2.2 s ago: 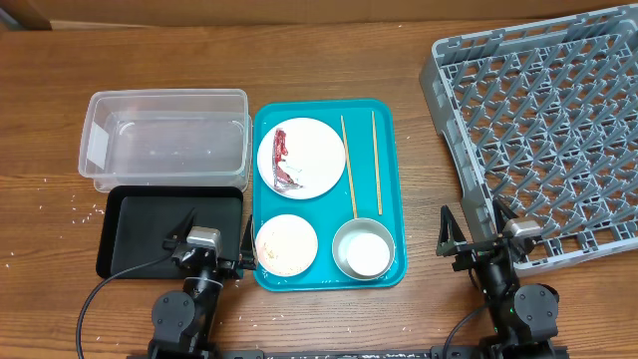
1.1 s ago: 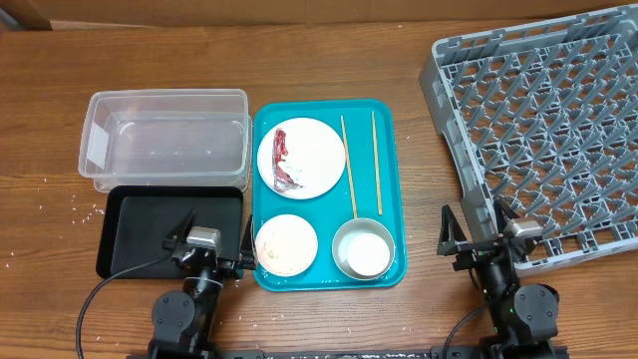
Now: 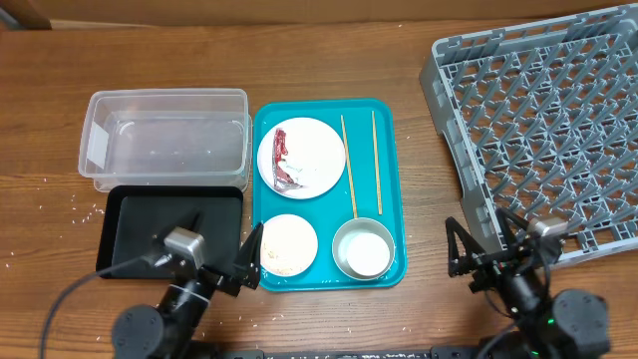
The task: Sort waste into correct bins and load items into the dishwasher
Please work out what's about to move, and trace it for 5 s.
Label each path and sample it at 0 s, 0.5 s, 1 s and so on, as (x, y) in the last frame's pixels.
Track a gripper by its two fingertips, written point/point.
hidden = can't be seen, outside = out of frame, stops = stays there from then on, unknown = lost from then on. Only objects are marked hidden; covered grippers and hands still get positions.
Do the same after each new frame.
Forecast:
white cup: (368, 254) (368, 254) (367, 251) (359, 206) (353, 178) (372, 171) (524, 174) (564, 187) (566, 196) (566, 196) hidden
robot's left gripper: (206, 205)/(259, 223) (270, 184)/(310, 193) (339, 242)/(358, 247) (338, 197)/(338, 197) (339, 177)/(339, 177) (335, 177)/(340, 175) (327, 176)/(342, 175) (325, 178)/(342, 177) (324, 180)/(342, 177) (314, 189)/(337, 184) (288, 236)/(315, 232)
robot's right gripper: (447, 219)/(496, 208) (430, 180)/(479, 180) (439, 168)/(487, 183) (419, 176)/(460, 175) (358, 200)/(371, 172) (361, 193)/(371, 172) (545, 177)/(571, 201) (558, 180)/(580, 206) (555, 179)/(585, 216) (493, 144)/(530, 170) (436, 164)/(479, 176)

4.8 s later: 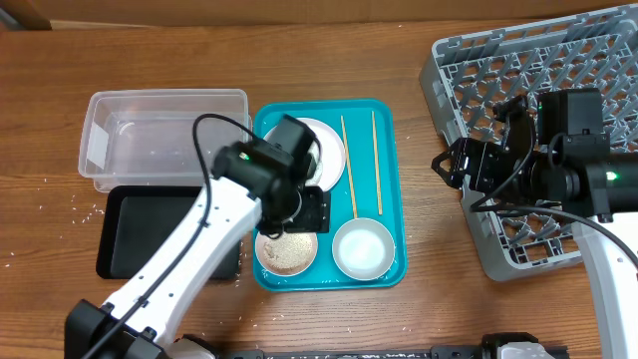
small pink bowl: (286, 245) (286, 245) (280, 236) (249, 213) (220, 214) (223, 211) (225, 208) (227, 204) (261, 229) (289, 245) (293, 245)
white rice: (285, 247) (285, 247) (280, 240) (246, 219) (202, 249) (203, 247) (204, 245) (204, 242) (205, 239) stops
robot's left gripper: (291, 226)/(327, 224) (297, 229)/(315, 225) (308, 235)/(308, 235) (272, 204)/(272, 204) (216, 200)/(216, 200) (211, 194)/(211, 194) (208, 194)/(208, 194) (223, 197)/(223, 197) (293, 225)/(293, 225) (300, 243)/(319, 242) (282, 159)/(319, 155)

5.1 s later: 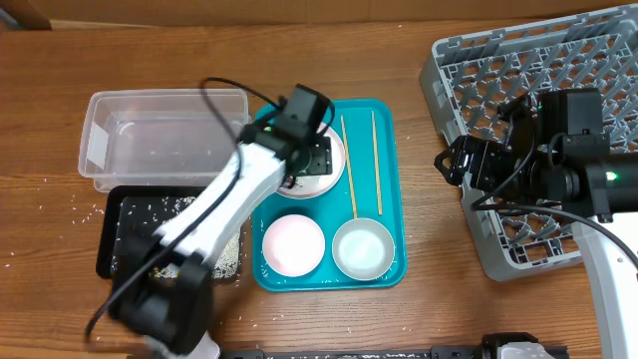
red wrapper: (284, 160) hidden (284, 160) (284, 160) (286, 161) (281, 155) (249, 150) (221, 151) hidden (217, 147) (217, 147)
robot's left gripper: (286, 160)/(322, 157) (312, 173)/(313, 173) (251, 131)/(251, 131) (197, 143)/(223, 132) (274, 161)/(302, 158) (287, 174)/(288, 174) (201, 130)/(219, 123) (207, 148)/(234, 141) (240, 159)/(265, 158) (218, 193)/(284, 204) (197, 159)/(259, 175)

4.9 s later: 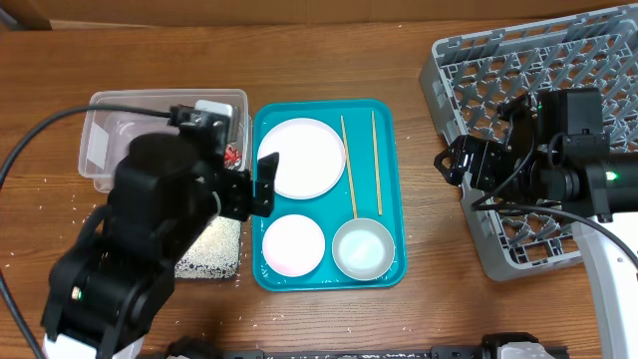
grey bowl: (363, 249) (363, 249) (363, 249) (363, 249) (363, 249) (363, 249) (363, 249) (367, 247) (372, 244) (442, 203) (511, 162)
robot's left gripper: (209, 144)/(273, 158) (181, 207)/(241, 223) (204, 208)/(256, 224) stops
robot's right gripper: (435, 163)/(483, 175) (435, 163)/(483, 175) (435, 163)/(483, 175) (435, 163)/(483, 175) (398, 165)/(433, 166) (372, 236)/(408, 232) (388, 249)/(396, 248) (386, 248)/(397, 247) (405, 244)/(405, 244) (513, 129)/(514, 129) (582, 152)/(582, 152)

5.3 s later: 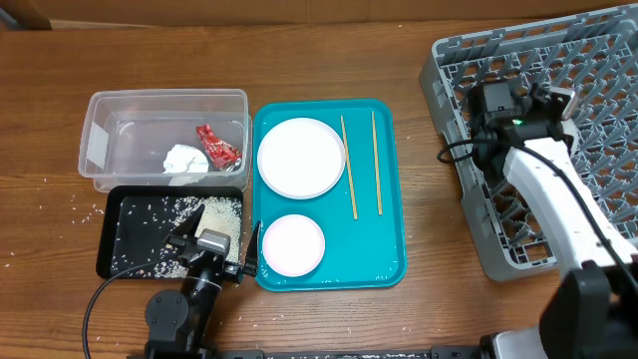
small pink bowl: (293, 245) (293, 245) (293, 245) (293, 245) (295, 246) (329, 225) (468, 108) (504, 91) (511, 98) (494, 109) (480, 122)
grey bowl: (553, 138) (531, 151) (506, 167) (496, 174) (496, 174) (496, 174) hidden hidden (496, 174) hidden (501, 178)
robot's right gripper: (568, 153)/(568, 153) (542, 163)/(542, 163) (510, 176)/(531, 177) (350, 192)/(374, 191) (318, 247)/(335, 246) (344, 250)/(345, 250) (489, 124)/(489, 124) (538, 98)/(538, 98) (527, 108)/(527, 108) (498, 108)/(510, 106) (403, 139)/(428, 127)

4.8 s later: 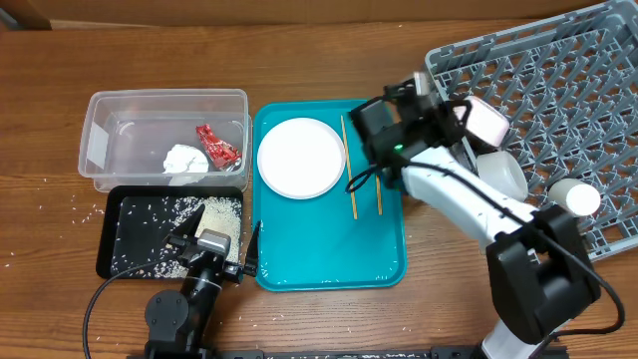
large pale pink plate: (301, 159) (301, 159) (320, 144) (346, 123) (406, 94) (555, 51) (536, 76) (560, 78) (552, 90) (529, 93) (531, 94)
robot's right gripper: (449, 117)/(468, 109) (313, 158)/(338, 155) (320, 188)/(337, 195) (338, 195)/(338, 195) (473, 91)/(474, 91) (605, 79)/(606, 79) (586, 77)/(587, 77) (590, 82)/(590, 82) (564, 74)/(577, 71) (502, 78)/(528, 68) (365, 146)/(386, 142)

